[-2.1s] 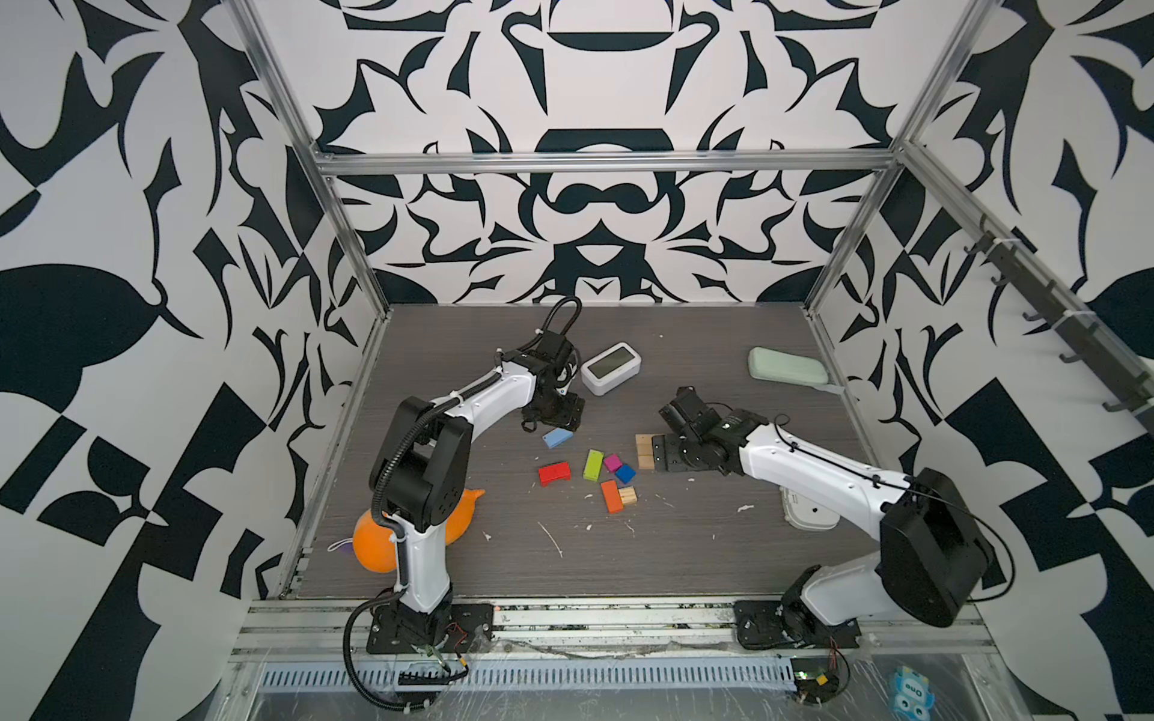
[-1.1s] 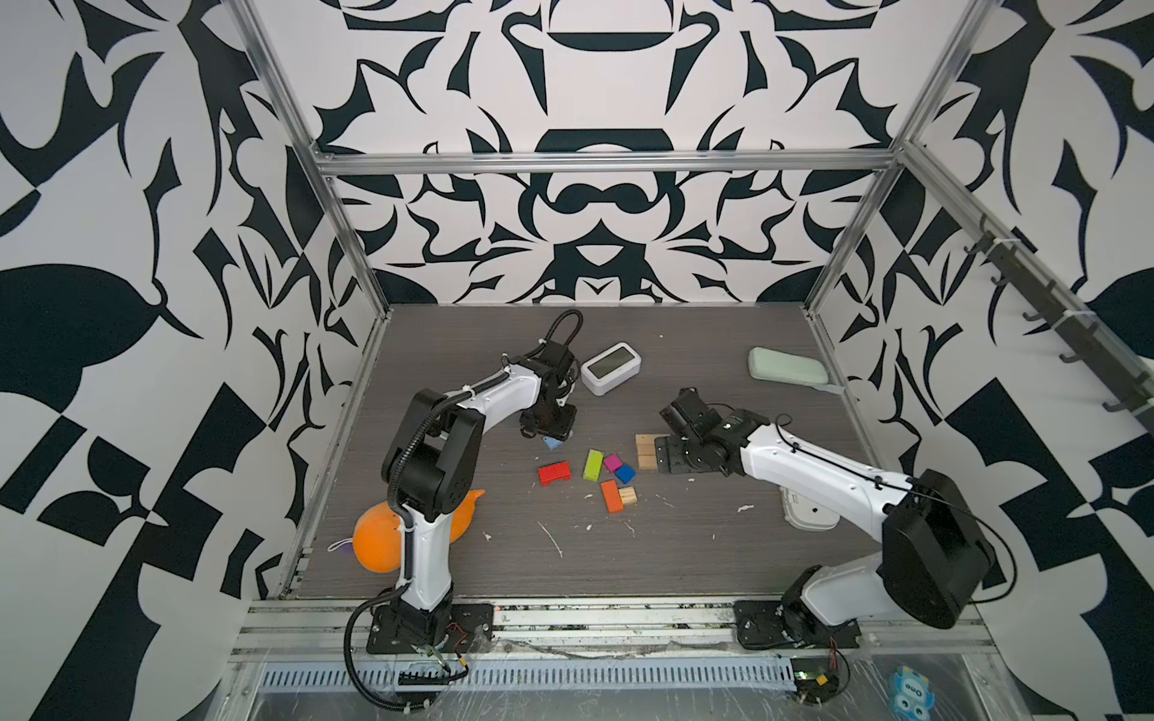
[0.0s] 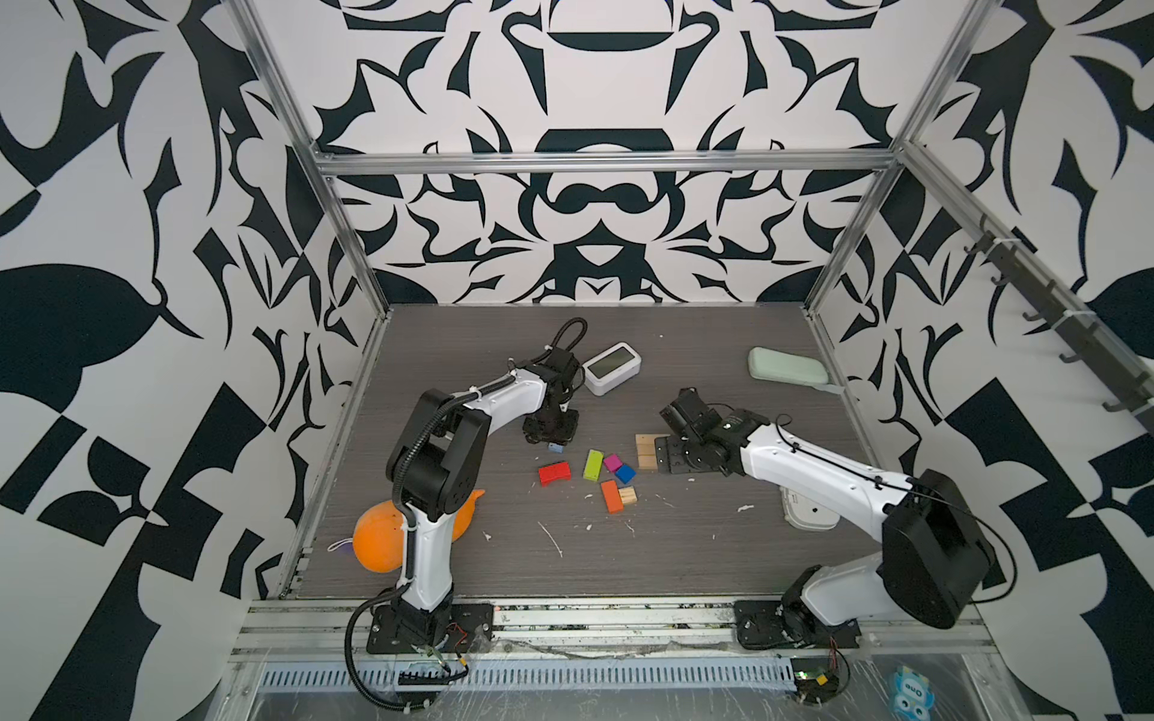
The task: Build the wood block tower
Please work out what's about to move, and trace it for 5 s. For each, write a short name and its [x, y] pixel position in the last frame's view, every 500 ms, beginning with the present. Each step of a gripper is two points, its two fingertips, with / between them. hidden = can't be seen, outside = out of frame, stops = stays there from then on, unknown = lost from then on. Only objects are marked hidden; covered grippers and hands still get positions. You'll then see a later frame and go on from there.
light blue block: [559, 436] [577, 425] [614, 424] [641, 436] [649, 438] [649, 440] [647, 445] stops
robot's left gripper: [553, 438]/[565, 441] [569, 427]/[581, 427] [615, 419]/[627, 418] [642, 437]/[654, 434] [644, 437]/[656, 433] [645, 440]/[657, 436] [643, 445]/[655, 442] stops

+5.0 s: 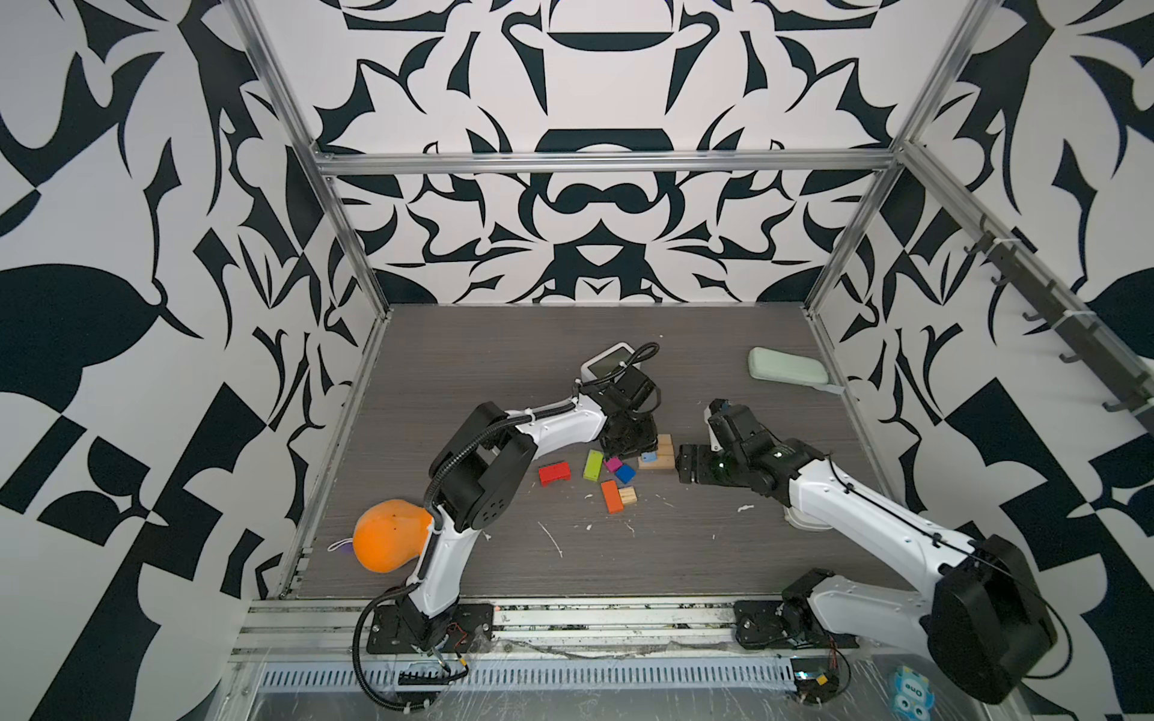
robot's left gripper: [642, 451]/[657, 447] [642, 451]/[657, 446] [642, 443]/[660, 439] [606, 418]/[637, 410] [568, 422]/[601, 411] [543, 424]/[574, 410] stops
robot's right gripper: [677, 464]/[720, 467] [677, 464]/[720, 467] [677, 463]/[719, 466] [666, 463]/[705, 465] [627, 477]/[663, 470] [599, 492]/[631, 482] [591, 492]/[621, 484] [587, 492]/[616, 483] [589, 493]/[614, 486] [593, 502]/[618, 495] [598, 501]/[618, 495]

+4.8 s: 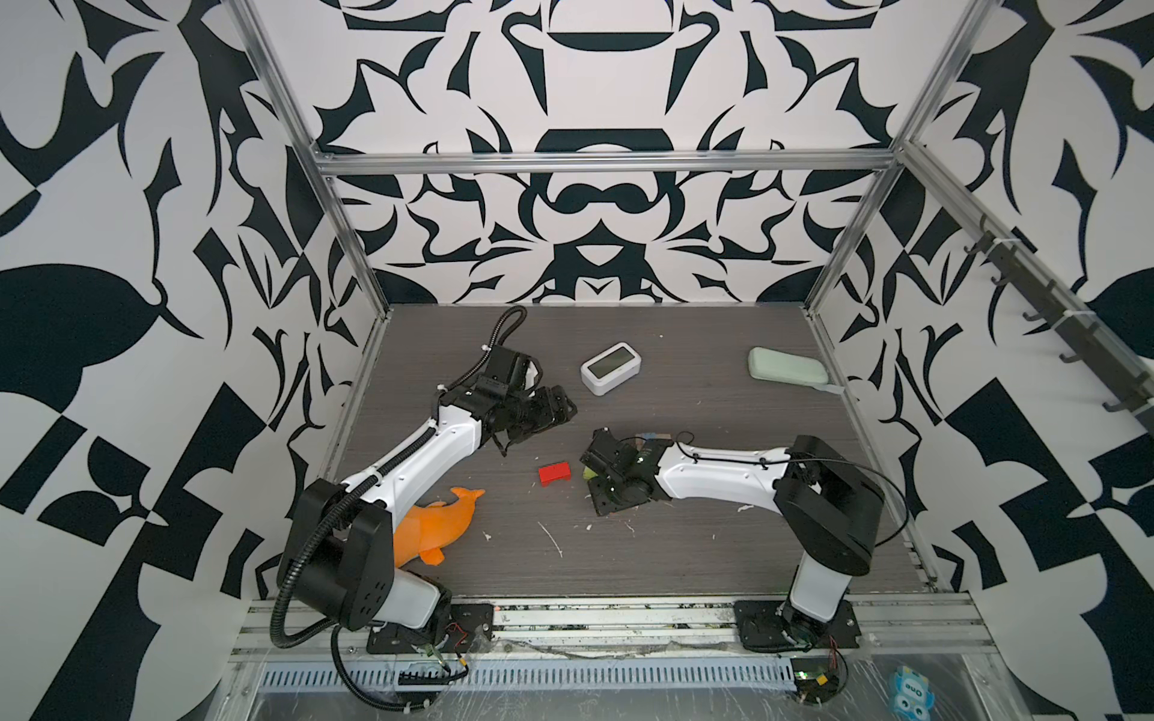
robot's left gripper: [544, 423]/[574, 409] [544, 423]/[574, 409] [544, 423]/[575, 410] [547, 428]/[578, 414] [567, 431]/[596, 419] [591, 430]/[620, 421] stops
robot's right gripper: [595, 502]/[618, 495] [602, 500]/[619, 495] [606, 499]/[619, 495] [608, 488]/[620, 485] [645, 457]/[657, 456] [668, 450]/[680, 449] [666, 446]/[677, 446] [664, 448]/[675, 448] [661, 445]/[672, 445] stops

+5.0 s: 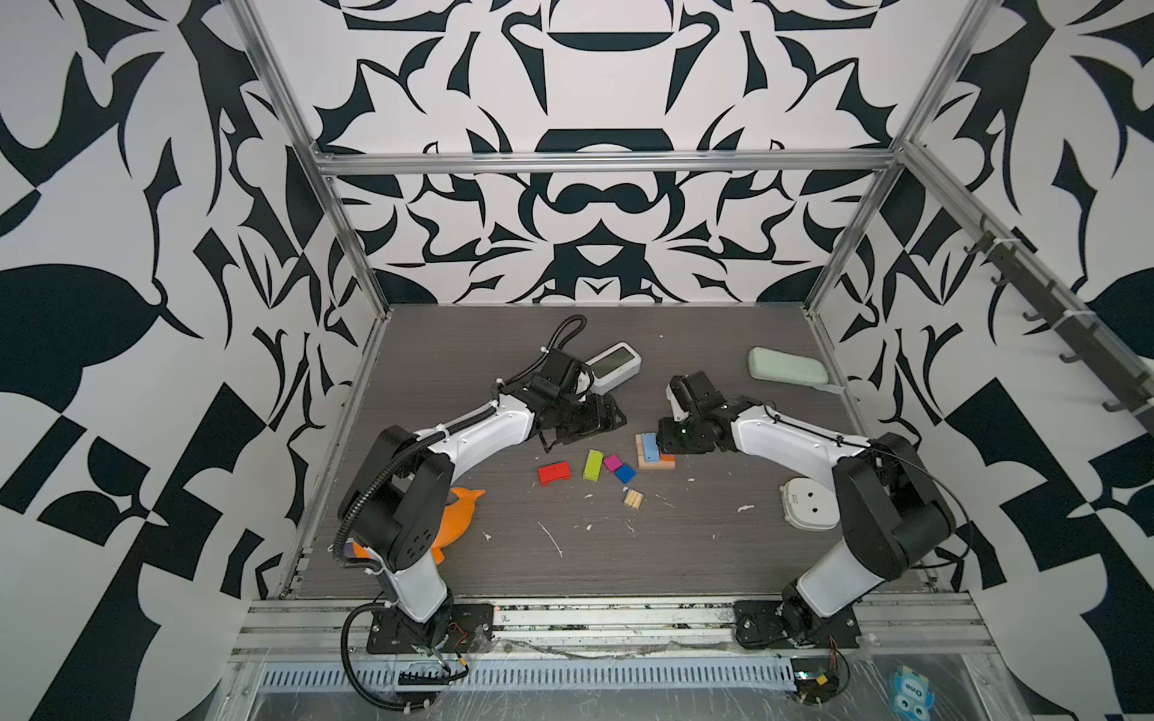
robot's right gripper: [657, 442]/[675, 442] [667, 434]/[697, 434] [682, 441]/[719, 445] [682, 448]/[718, 452] [676, 438]/[712, 443] [674, 439]/[709, 443] [672, 438]/[707, 443] [674, 434]/[709, 439] [677, 444]/[712, 448] stops

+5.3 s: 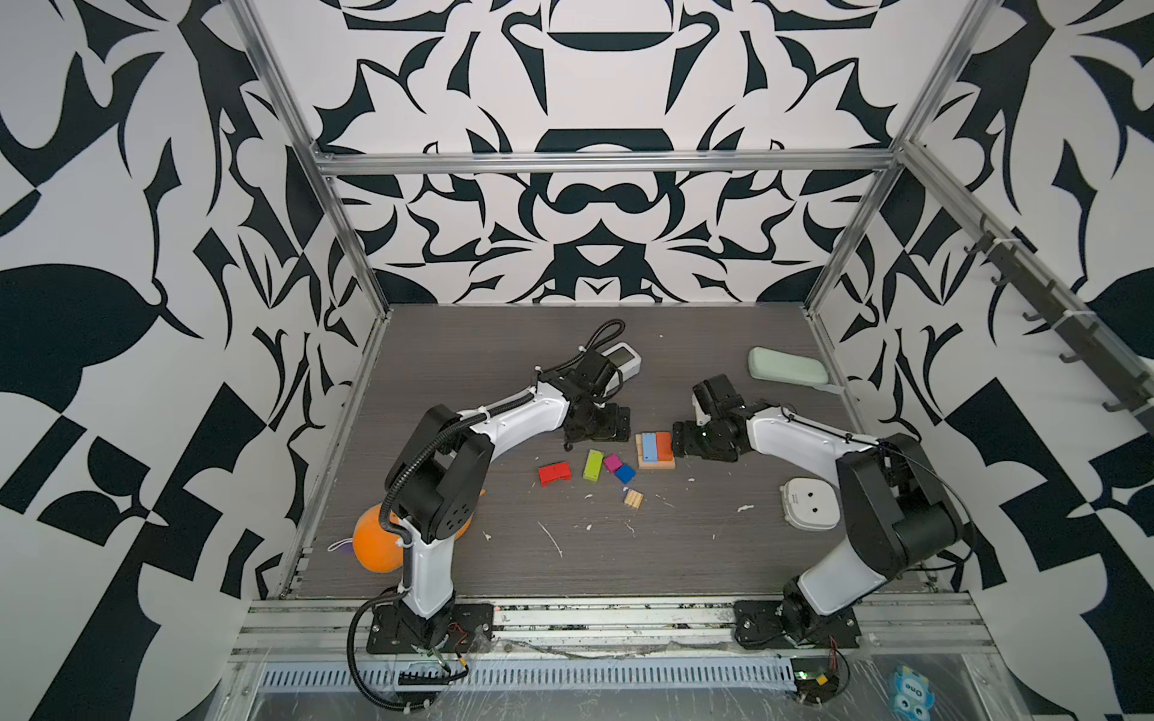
robot's left gripper: [592, 434]/[629, 434] [591, 434]/[629, 434] [591, 434]/[629, 434] [591, 434]/[629, 434] [591, 435]/[629, 435] [591, 435]/[629, 435] [591, 435]/[629, 434] [571, 426]/[609, 421] [522, 427]/[559, 413] [485, 435]/[520, 414] [483, 441]/[518, 419]
robot's right gripper: [672, 447]/[707, 451] [675, 446]/[711, 450] [673, 440]/[708, 444] [672, 440]/[707, 444] [670, 439]/[706, 443] [670, 439]/[705, 443] [674, 430]/[709, 434] [657, 437]/[693, 437] [583, 452]/[619, 444] [539, 467]/[575, 456] [534, 479]/[569, 466]

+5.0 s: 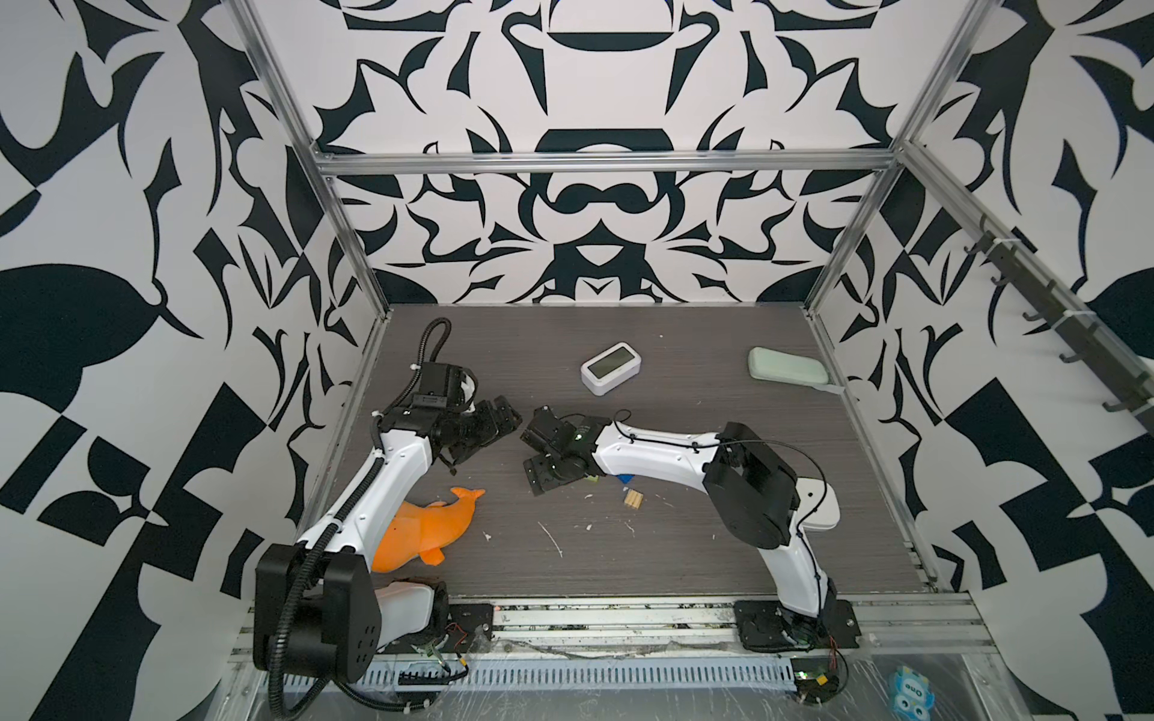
robot's left gripper: [483, 441]/[518, 419] [484, 440]/[519, 419] [499, 440]/[531, 418] [535, 437]/[566, 420] [554, 428]/[585, 414] stops
robot's right gripper: [534, 479]/[569, 466] [542, 478]/[566, 468] [552, 451]/[578, 442] [622, 440]/[649, 436] [645, 437]/[671, 437] stops

